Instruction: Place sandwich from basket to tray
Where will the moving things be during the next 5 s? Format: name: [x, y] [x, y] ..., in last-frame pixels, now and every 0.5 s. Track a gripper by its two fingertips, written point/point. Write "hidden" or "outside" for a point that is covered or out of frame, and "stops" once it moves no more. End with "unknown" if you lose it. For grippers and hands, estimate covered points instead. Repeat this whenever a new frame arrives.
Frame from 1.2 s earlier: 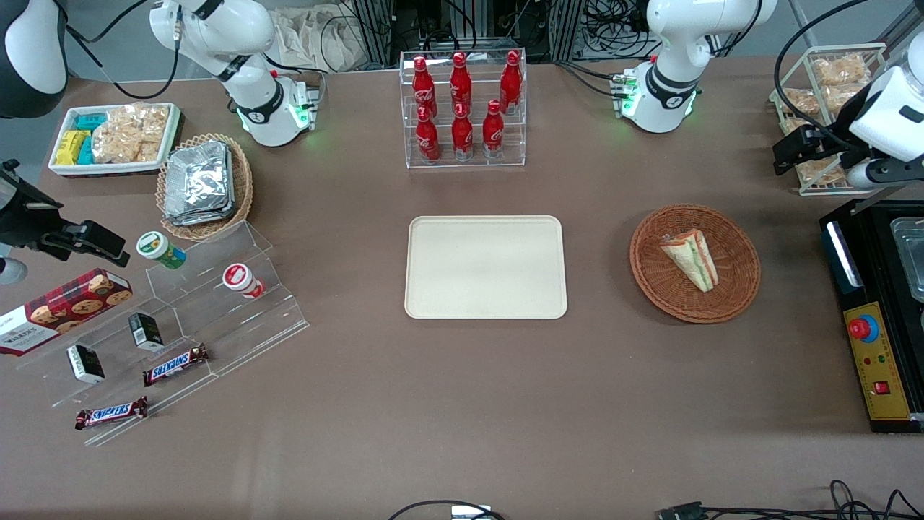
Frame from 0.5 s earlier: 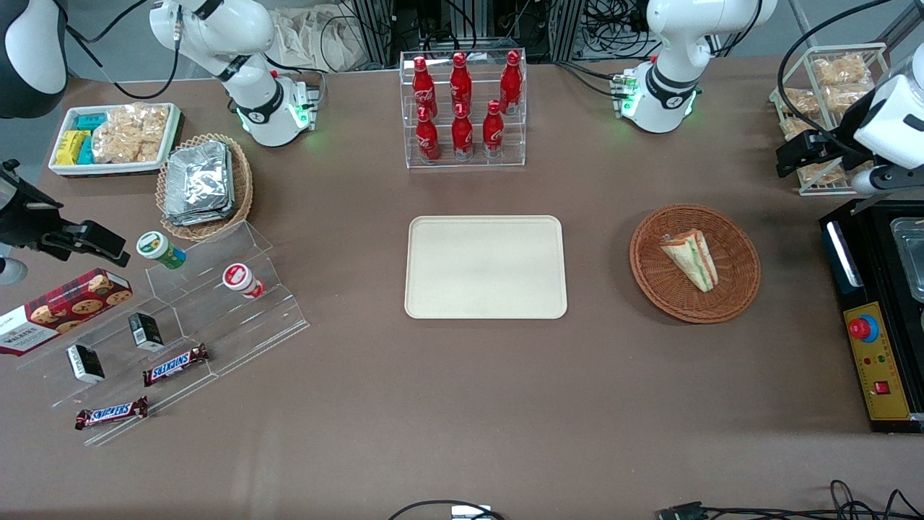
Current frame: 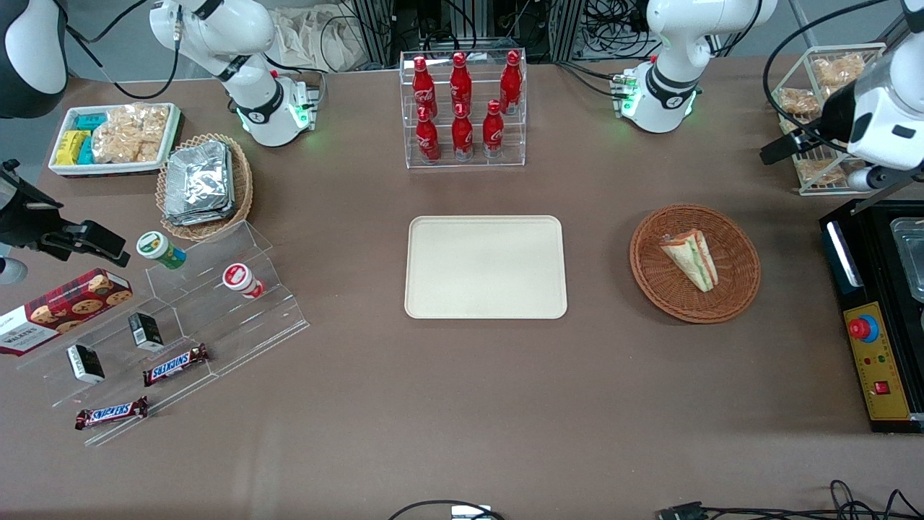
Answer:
wrapped triangular sandwich: [692, 257] [692, 257] [692, 257] [692, 257] [692, 257] [690, 258] [703, 242] [723, 217] [714, 206] [602, 219] [547, 246]
gripper: [768, 158]/[819, 135] [760, 157]/[810, 132] [727, 216]/[768, 195] [698, 256]/[733, 238] [679, 269]/[712, 251] [679, 267]/[705, 252] [690, 259]/[701, 253] [724, 218]/[731, 216] [713, 188]/[723, 188] [593, 189]/[602, 189] [541, 216]/[549, 217]

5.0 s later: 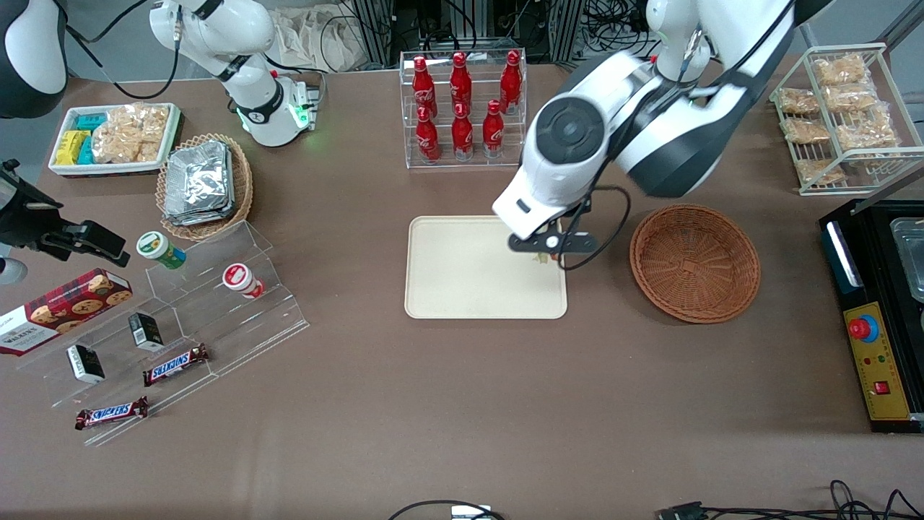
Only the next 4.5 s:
wrapped triangular sandwich: [547, 246] hidden hidden [540, 266] hidden hidden hidden [540, 266] stops
gripper: [541, 216]/[549, 217] [530, 248]/[537, 248] [538, 258]/[545, 258] [536, 262]/[548, 263] [525, 262]/[562, 264] [537, 267]/[578, 266] [574, 217]/[624, 214] [696, 199]/[752, 196] [761, 176]/[821, 175] [774, 179]/[833, 178]

